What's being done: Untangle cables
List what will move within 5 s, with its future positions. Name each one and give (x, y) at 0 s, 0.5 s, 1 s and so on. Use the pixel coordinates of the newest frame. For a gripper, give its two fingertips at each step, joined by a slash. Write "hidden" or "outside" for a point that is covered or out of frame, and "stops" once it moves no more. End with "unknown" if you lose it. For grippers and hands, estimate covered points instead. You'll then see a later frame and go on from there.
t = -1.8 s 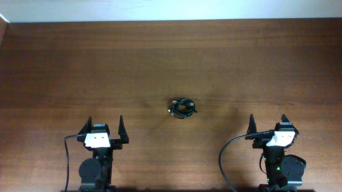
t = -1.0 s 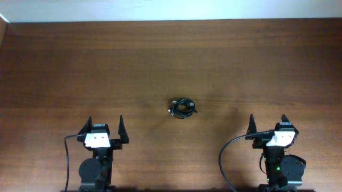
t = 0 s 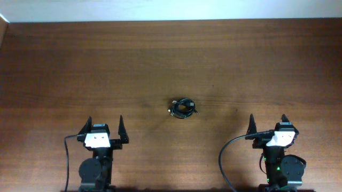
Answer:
thin black cable: (183, 108) (183, 108) (183, 108) (183, 108) (183, 108) (183, 108) (183, 108) (183, 108) (183, 108) (185, 107) (190, 103)
robot's left gripper: (91, 118)/(120, 116) (91, 118)/(120, 116) (91, 118)/(120, 116) (91, 118)/(120, 116) (113, 112)/(140, 122) (105, 93)/(136, 103) (133, 92)/(154, 89) (153, 112)/(175, 112) (168, 110)/(178, 109) (170, 108)/(175, 108) (173, 105)/(173, 105)
robot's right gripper: (252, 115)/(281, 115) (252, 115)/(281, 115) (252, 115)/(281, 115) (252, 115)/(281, 115) (231, 126)/(253, 110) (264, 128)/(301, 117) (229, 103)/(248, 106) (200, 105)/(219, 113) stops

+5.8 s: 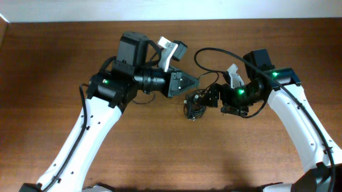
thin black cable: (198, 97) (204, 74) (181, 71) (174, 85) (164, 89) (153, 92) (157, 87) (174, 84) (213, 102) (191, 95) (211, 99)
thin black cable: (194, 106) (195, 108) (181, 129) (185, 131) (185, 129) (184, 127) (187, 119) (195, 94) (192, 97) (179, 99) (201, 100)
coiled black cable with silver plug: (194, 106) (195, 108) (181, 129) (185, 131) (185, 129) (184, 127) (187, 119) (196, 90) (193, 94) (179, 95) (200, 96)
robot's left gripper: (197, 82)/(197, 82) (194, 51)/(194, 51) (161, 25)/(161, 25) (140, 38)/(140, 38) (120, 40)/(120, 40) (103, 50)/(103, 50) (103, 52)/(103, 52) (99, 67)/(103, 65) (144, 69)/(164, 75) stops
robot's right gripper: (201, 103)/(221, 110) (202, 100)/(223, 106) (202, 98)/(222, 105) (204, 98)/(225, 106) (194, 102)/(215, 102) (193, 115)/(212, 110) (196, 112)/(196, 112) (208, 86)/(208, 86) (190, 80)/(190, 80) (207, 86)/(207, 86) (177, 83)/(177, 83)

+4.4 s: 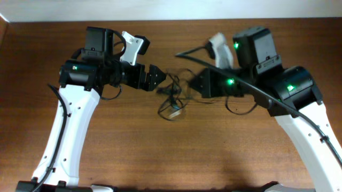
thin black cable: (184, 94) (218, 99) (184, 101) (163, 136) (165, 136) (165, 136) (166, 132) (171, 110) (177, 88) (180, 79) (180, 76)
thin black cable: (172, 99) (207, 99) (174, 107) (155, 150) (156, 149) (156, 149) (157, 146) (160, 134) (164, 121) (164, 124) (164, 124)
coiled black cable with silver plug: (172, 94) (207, 96) (172, 97) (158, 152) (158, 151) (158, 151) (159, 148) (164, 132) (170, 116) (172, 121) (172, 121)
robot's left gripper: (143, 69)/(165, 77) (143, 70)/(165, 77) (143, 71)/(165, 76) (134, 79)/(155, 70) (125, 108)/(149, 105) (113, 123)/(139, 119) (139, 139)/(147, 135) (143, 139)/(143, 139) (163, 78)/(163, 78) (170, 61)/(170, 61) (160, 59)/(160, 59)
robot's right gripper: (189, 82)/(189, 82) (191, 82)/(191, 82) (174, 92)/(174, 92) (183, 87)/(190, 86) (179, 95)/(198, 95) (178, 95)/(199, 95) (178, 95)/(199, 95) (178, 95)/(199, 95) (178, 94)/(203, 94) (177, 91)/(201, 90) (167, 88)/(187, 88)

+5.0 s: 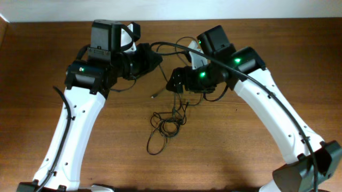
thin black cable: (180, 76) (178, 74) (158, 72) (143, 90) (137, 99) (137, 99) (137, 99) (137, 99) (137, 97) (138, 91) (137, 73)
robot's left gripper: (160, 59)/(160, 59) (160, 57)/(160, 57) (112, 74)/(112, 74) (68, 87)/(83, 77) (124, 88)/(137, 74) (141, 100)/(148, 78) (143, 94)/(147, 79) (142, 97)/(146, 83) (140, 94)/(142, 86) (144, 93)/(145, 87) (139, 49)/(139, 49)
robot's right gripper: (167, 88)/(187, 88) (177, 91)/(177, 91) (210, 90)/(210, 90) (178, 89)/(178, 89) (175, 88)/(175, 88) (176, 89)/(176, 89) (176, 90)/(176, 90) (176, 89)/(176, 89) (177, 90)/(177, 90) (177, 90)/(177, 90) (176, 92)/(202, 94)

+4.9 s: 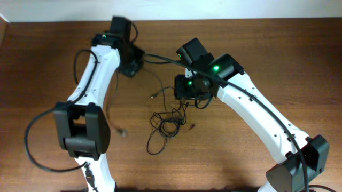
thin black cable: (138, 85) (134, 21) (111, 20) (88, 21) (64, 31) (57, 36) (50, 42) (46, 46) stops
thin black cable: (164, 124) (153, 120) stops
coiled black cable with silver plug: (172, 121) (167, 104) stops
robot's left gripper: (141, 65)/(141, 65) outside outside outside (18, 30)/(31, 12) (38, 46)/(52, 30) (60, 58)/(64, 55) (74, 46)/(74, 46) (69, 50)/(84, 34) (60, 48)/(78, 31) (141, 64)/(164, 60)
robot's right gripper: (175, 93)/(191, 93) (191, 89)/(218, 94) (191, 90)/(218, 95) (191, 91)/(218, 95) (193, 94)/(220, 98) (193, 94)/(220, 98) (189, 96)/(216, 99) (189, 96)/(216, 99) (189, 99)/(216, 101) (188, 97)/(214, 99) (199, 102)/(226, 107)

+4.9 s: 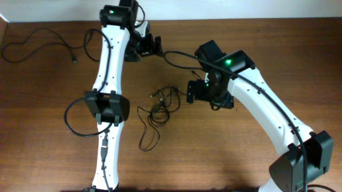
thin black cable: (153, 120) (153, 120) (153, 120) (158, 94) (158, 69) (137, 76) (107, 106) (111, 106) (103, 105) (99, 103) (99, 103)
coiled black cable with silver plug: (167, 104) (167, 104) (167, 104) (167, 90) (163, 80) (159, 78) stops
robot's left gripper: (141, 60)/(163, 54) (118, 100)/(146, 98) (134, 113)/(146, 111) (147, 83)/(147, 83) (162, 45)/(162, 45) outside (69, 62)/(69, 62) (84, 78)/(96, 74) (68, 69)/(94, 59) (76, 80)/(101, 67) (89, 106)/(100, 86)
robot's right gripper: (190, 101)/(217, 105) (211, 95)/(237, 103) (200, 95)/(227, 102) (196, 90)/(222, 96) (194, 90)/(220, 97) (194, 90)/(220, 96) (194, 90)/(220, 96) (194, 90)/(220, 96) (194, 91)/(220, 96) (195, 92)/(221, 98) (196, 93)/(222, 99)

